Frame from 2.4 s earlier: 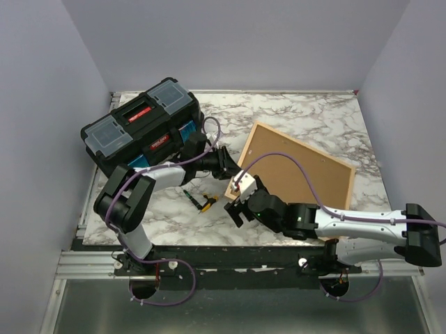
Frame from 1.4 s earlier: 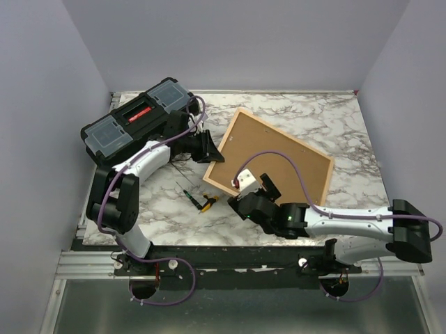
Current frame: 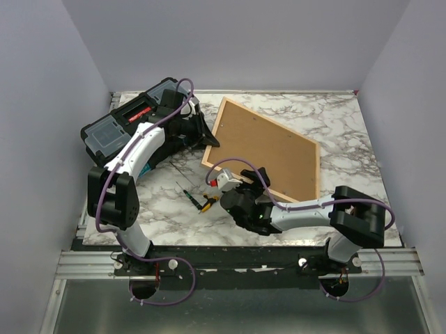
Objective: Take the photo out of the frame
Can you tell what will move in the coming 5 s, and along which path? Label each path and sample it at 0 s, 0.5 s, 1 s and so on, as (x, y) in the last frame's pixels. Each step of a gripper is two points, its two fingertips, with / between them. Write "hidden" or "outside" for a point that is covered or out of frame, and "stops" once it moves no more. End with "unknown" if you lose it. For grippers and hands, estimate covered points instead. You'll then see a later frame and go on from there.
wooden picture frame: (267, 154) (270, 148) (272, 142) (280, 134) (290, 124) (301, 114) (305, 120) (299, 123) (295, 125) stops
sunset photo: hidden hidden hidden hidden hidden (302, 113) (305, 122) (298, 127) (293, 130) stops
brown backing board: (267, 154) (270, 148) (272, 142) hidden hidden hidden hidden hidden (294, 131) hidden hidden
robot's left gripper: (215, 146)/(218, 144) (213, 143)/(217, 140) (200, 127)/(216, 119) (148, 113)/(169, 107) (151, 134)/(171, 129) (153, 134)/(173, 130) (161, 134)/(181, 129) (167, 134)/(185, 129) (169, 138)/(187, 134) stops
robot's right gripper: (249, 177)/(261, 167) (255, 169)/(258, 166) (261, 165)/(264, 163) (264, 147)/(269, 146) (268, 126)/(274, 126) (293, 130)/(298, 132) (307, 141)/(308, 143) (302, 147)/(302, 150) (301, 146)/(301, 149) (298, 143)/(304, 161) (287, 156)/(305, 165)

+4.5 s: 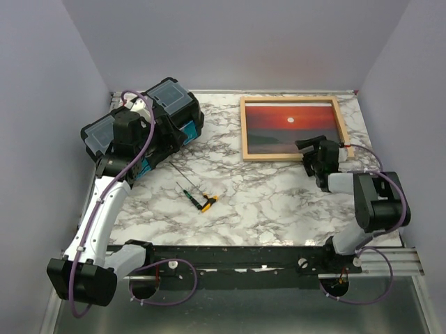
wooden picture frame: (294, 129) (294, 129) (294, 129) (294, 129) (294, 127) (304, 121) (326, 150) (333, 181) (329, 196) (322, 203) (322, 203)
robot's left gripper: (169, 139)/(186, 135) (169, 140)/(186, 136) (177, 141)/(193, 139) (178, 141)/(194, 139) (178, 141)/(194, 139) (178, 141)/(194, 140) (184, 142)/(199, 141) stops
robot's right gripper: (298, 143)/(304, 161) (287, 156)/(306, 167) (248, 136)/(267, 139) (238, 136)/(252, 137) (243, 134)/(247, 135) (251, 116)/(256, 116) (291, 149)/(296, 150) (296, 188)/(300, 189) (277, 196)/(280, 197) (264, 211)/(264, 211) (250, 190)/(269, 193)

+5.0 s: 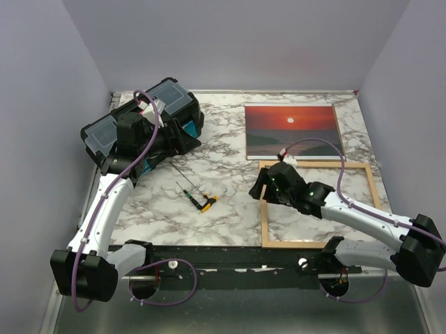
robot's left gripper: (186, 143)/(200, 142) (206, 152)/(222, 153) (242, 137)/(261, 136) (250, 134)/(268, 129) (239, 141)/(255, 134) (242, 143)/(258, 132) (243, 148)/(258, 136) (242, 144)/(258, 134) (244, 143)/(256, 137) (254, 137)/(260, 134) (247, 146)/(263, 137)
robot's right gripper: (251, 191)/(268, 194) (276, 149)/(297, 157) (316, 129)/(331, 141) (331, 130)/(346, 143) (332, 129)/(349, 141) (327, 131)/(343, 142) (325, 131)/(340, 142) (324, 130)/(339, 142) (326, 127)/(341, 139) (332, 128)/(347, 140) (339, 124)/(357, 135)

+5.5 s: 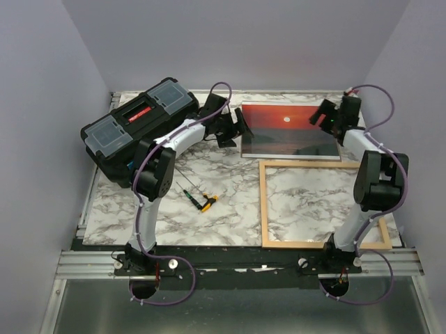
sunset photo: (289, 130) (289, 130) (289, 130) (289, 130) (285, 132) (280, 133) (275, 135) (275, 135) (275, 135) (278, 134) (280, 134)
brown backing board: (290, 131) (290, 131) (290, 131) (290, 131) (286, 132) (281, 133) (277, 135) (276, 135) (276, 135) (279, 134) (282, 134)
robot's left gripper: (236, 145)/(252, 136) (223, 144)/(237, 134) (219, 147)/(233, 140) (217, 150)/(232, 144) (217, 151)/(231, 144) (223, 158)/(237, 147) (227, 151)/(243, 140) (225, 158)/(241, 146) (228, 162)/(244, 151) (235, 160)/(249, 149) (239, 159)/(253, 148)
robot's right gripper: (310, 120)/(325, 128) (244, 140)/(257, 136) (235, 153)/(244, 146) (235, 151)/(246, 147) (231, 156)/(236, 154) (235, 161)/(240, 160) (251, 150)/(253, 150) (253, 158)/(254, 158) (254, 159)/(256, 159) stops

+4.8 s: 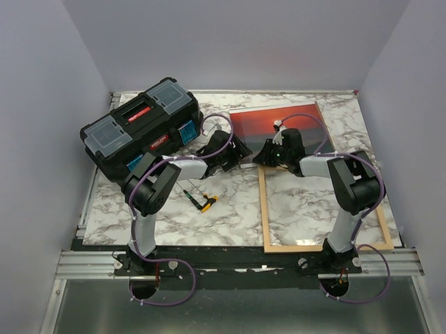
robot's left gripper: (239, 162)/(251, 152) (240, 156)/(254, 146) (239, 166)/(254, 155) (240, 164)/(255, 153) (241, 165)/(257, 154) (240, 159)/(258, 149) (202, 122)/(220, 114) (189, 129)/(209, 126) stops
robot's right gripper: (253, 160)/(255, 161) (259, 153)/(261, 154) (259, 155)/(261, 156) (259, 155)/(261, 156) (258, 156)/(260, 156) (257, 154)/(261, 155) (242, 150)/(256, 146) (232, 141)/(250, 138) (236, 140)/(251, 136) stops

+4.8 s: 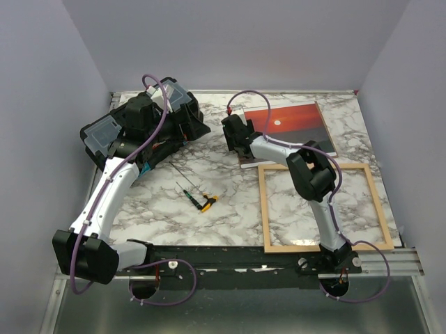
sunset photo: (280, 134) (283, 133) (284, 133) (284, 133) (284, 133) (284, 133) (284, 133) (285, 132) (287, 131) stops
robot's left gripper: (191, 130)/(209, 128) (192, 131)/(210, 128) (195, 133)/(212, 130) (200, 139)/(215, 134) (199, 137)/(215, 133) (199, 137)/(215, 133) (199, 137)/(214, 133) (199, 137)/(214, 133) (199, 137)/(214, 133) (199, 138)/(214, 133) (209, 154)/(220, 141)
robot's right gripper: (236, 142)/(249, 139) (239, 142)/(251, 139) (261, 128)/(276, 126) (239, 147)/(251, 144) (240, 146)/(246, 143) (239, 147)/(247, 144) (238, 148)/(246, 145) (239, 149)/(246, 147) (243, 149)/(244, 148) (247, 149)/(247, 149) (249, 143)/(249, 143)

